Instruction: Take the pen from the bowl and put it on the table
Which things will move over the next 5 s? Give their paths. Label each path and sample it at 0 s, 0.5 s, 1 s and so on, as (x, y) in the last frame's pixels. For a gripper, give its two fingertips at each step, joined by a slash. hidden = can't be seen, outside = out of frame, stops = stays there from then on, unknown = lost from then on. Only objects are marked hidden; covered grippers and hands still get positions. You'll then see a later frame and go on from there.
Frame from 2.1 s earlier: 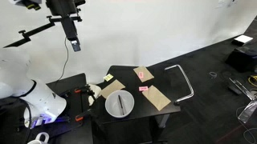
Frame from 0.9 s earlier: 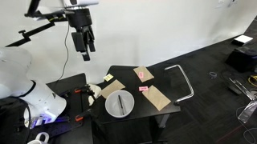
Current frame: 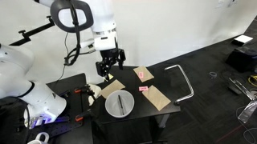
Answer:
gripper: (109, 79)/(121, 69) (109, 87)/(123, 79) (106, 94)/(121, 89) (106, 98)/(121, 93) (106, 98)/(121, 93) (108, 99)/(123, 94) (112, 102)/(126, 97) (114, 104)/(127, 99) (114, 106)/(127, 101) (116, 106)/(127, 102) (121, 106)/(124, 105)

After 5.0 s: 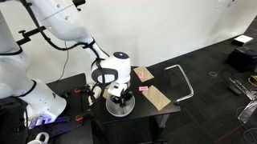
black pen: (122, 105) (121, 102) (121, 98) (122, 86) (123, 70) (122, 63) (121, 64) (120, 66) (120, 68) (121, 71) (120, 74)
gripper: (121, 106)/(124, 105) (122, 105)/(124, 105) (119, 100)/(120, 99) (120, 87)/(122, 86) (122, 72)/(123, 71) (121, 65)/(122, 64) (121, 66)/(122, 65) (120, 68)/(120, 67) (120, 70)/(120, 69) (121, 72)/(122, 71) (120, 70)/(124, 65)

